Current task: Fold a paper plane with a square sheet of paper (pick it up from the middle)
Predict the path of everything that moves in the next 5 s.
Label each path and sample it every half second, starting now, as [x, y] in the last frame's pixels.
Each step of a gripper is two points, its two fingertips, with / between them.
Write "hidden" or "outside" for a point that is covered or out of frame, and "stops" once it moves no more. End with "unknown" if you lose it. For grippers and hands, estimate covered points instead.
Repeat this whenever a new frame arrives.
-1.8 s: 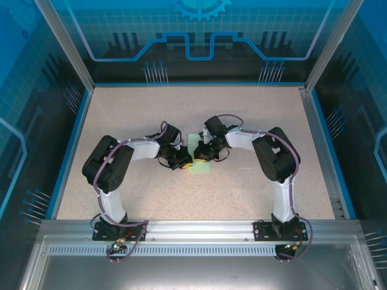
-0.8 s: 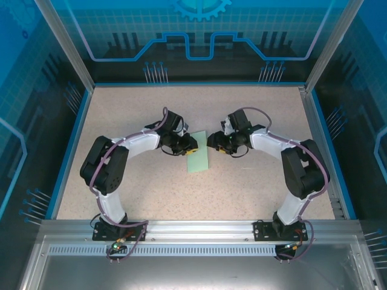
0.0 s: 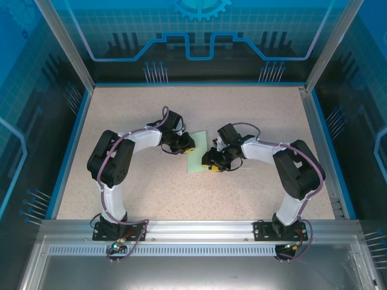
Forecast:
robot's right gripper: [203, 165]/[209, 168] [211, 170]/[211, 170] [211, 168]/[211, 168] [207, 162]/[207, 162] [196, 157]/[196, 157] [195, 157]/[195, 158] [193, 155]/[193, 155] stops

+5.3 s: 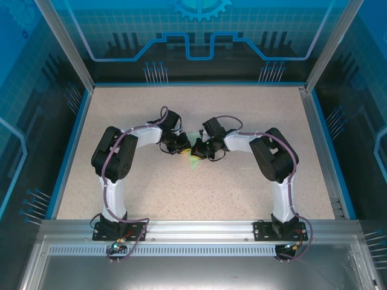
robot's left gripper: [188, 151]/[190, 150] [189, 146]/[191, 145] [189, 146]/[190, 145] [189, 147]/[190, 147] [189, 147]/[190, 147] [189, 147]/[190, 147] [189, 147]/[190, 147] [189, 147]/[190, 147] [188, 146]/[190, 145] [180, 138]/[181, 137] [179, 145]/[180, 144]

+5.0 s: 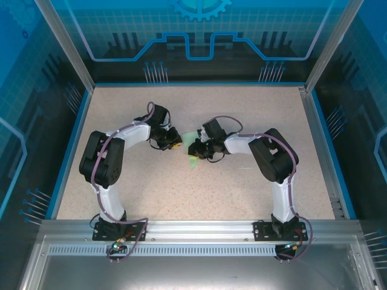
robot's left gripper: [179, 145]/[180, 144] [183, 154]/[184, 153] [187, 156]/[187, 156] [188, 163]/[188, 163] [193, 165]/[193, 165] [194, 167]/[194, 167] [192, 168]/[192, 168] [191, 168]/[191, 168] [194, 165]/[194, 165] stops

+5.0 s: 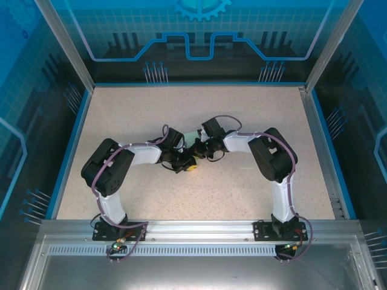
robot's right gripper: [190, 155]/[190, 155] [190, 155]/[190, 155] [190, 155]/[190, 155] [190, 155]/[190, 155] [190, 155]/[190, 155] [190, 155]/[190, 155] [190, 155]/[190, 155] [192, 147]/[194, 148] [197, 156]/[197, 156] [194, 160]/[194, 160] [194, 160]/[194, 160]

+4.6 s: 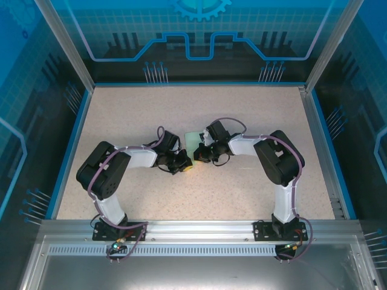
robot's right gripper: [194, 160]/[194, 160] [194, 160]/[194, 160] [198, 150]/[198, 150] [196, 155]/[196, 155] [196, 156]/[196, 156] [205, 145]/[205, 145] [197, 146]/[197, 146] [196, 157]/[196, 157] stops

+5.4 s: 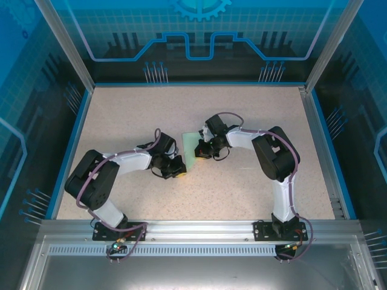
light green paper: [192, 148] [192, 148] [192, 148] [192, 148] [192, 148] [192, 148] [192, 148] [192, 148] [192, 147] [197, 145] [204, 141]
robot's left gripper: [185, 174]/[185, 173] [189, 166]/[189, 166] [189, 166]/[189, 166] [189, 166]/[189, 166] [187, 167]/[188, 167] [188, 154]/[192, 152] [188, 155]/[189, 154] [186, 155]/[188, 154] [184, 154]/[186, 153] [174, 147]/[182, 143] [174, 146]/[187, 143]
robot's right gripper: [196, 157]/[196, 157] [196, 156]/[196, 156] [192, 156]/[192, 156] [195, 157]/[195, 157] [207, 140]/[207, 140] [206, 141]/[212, 144] [200, 149]/[207, 152] [195, 149]/[200, 152] [194, 151]/[195, 151] [201, 142]/[201, 142] [202, 143]/[202, 143]

